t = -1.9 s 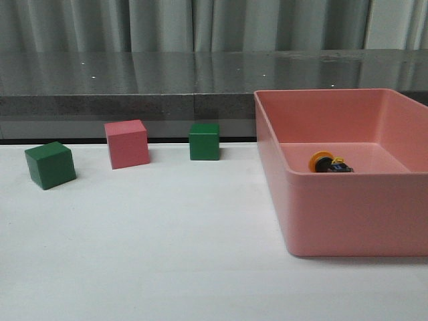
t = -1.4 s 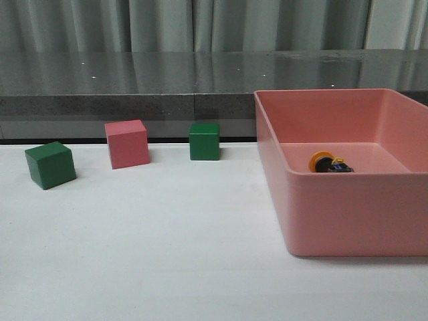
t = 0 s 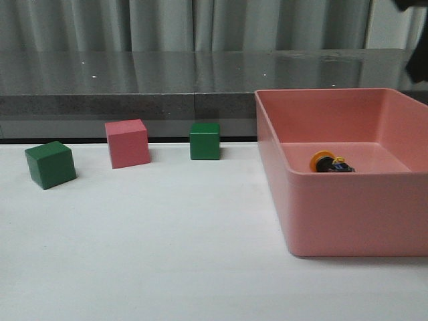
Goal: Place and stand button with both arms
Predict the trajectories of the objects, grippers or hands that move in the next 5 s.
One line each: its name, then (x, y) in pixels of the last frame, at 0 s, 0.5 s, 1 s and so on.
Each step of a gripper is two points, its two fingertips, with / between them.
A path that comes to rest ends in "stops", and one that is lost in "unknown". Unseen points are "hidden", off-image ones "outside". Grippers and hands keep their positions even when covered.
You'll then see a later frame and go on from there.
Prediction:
yellow-capped push button: (332, 165) (332, 165) (320, 118) (255, 104) (160, 159) (149, 188) (151, 199) stops
robot's right gripper: (416, 73)/outside (326, 141)/(366, 138) (327, 183)/(347, 181) (238, 72)/(251, 63) (164, 181)/(168, 164) (152, 204)/(156, 187) (149, 213)/(158, 177) (220, 18)/(221, 17) outside outside outside

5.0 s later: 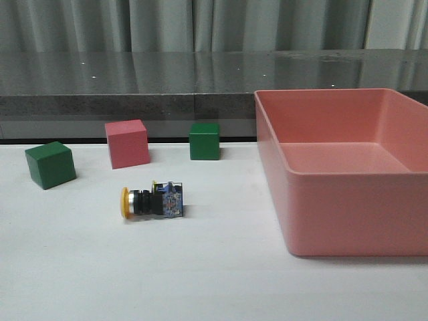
yellow-capped push button: (152, 201) (152, 201) (152, 201) (152, 201) (152, 201) (152, 201) (152, 201) (154, 200) (114, 165) (92, 150) (99, 165)
robot's left gripper: outside outside outside (60, 45)/(93, 45) (137, 144)/(147, 160) (144, 159)/(150, 182) (150, 192)/(155, 220) (151, 204)/(154, 216) (105, 152)/(104, 166) (77, 129)/(67, 146) (96, 162)/(84, 179)

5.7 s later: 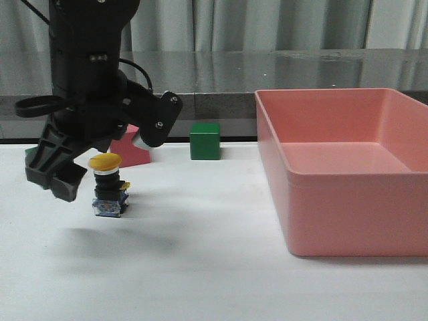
robot's left gripper: (95, 155)/(67, 191) (7, 95)/(8, 96) outside outside outside outside outside outside stops

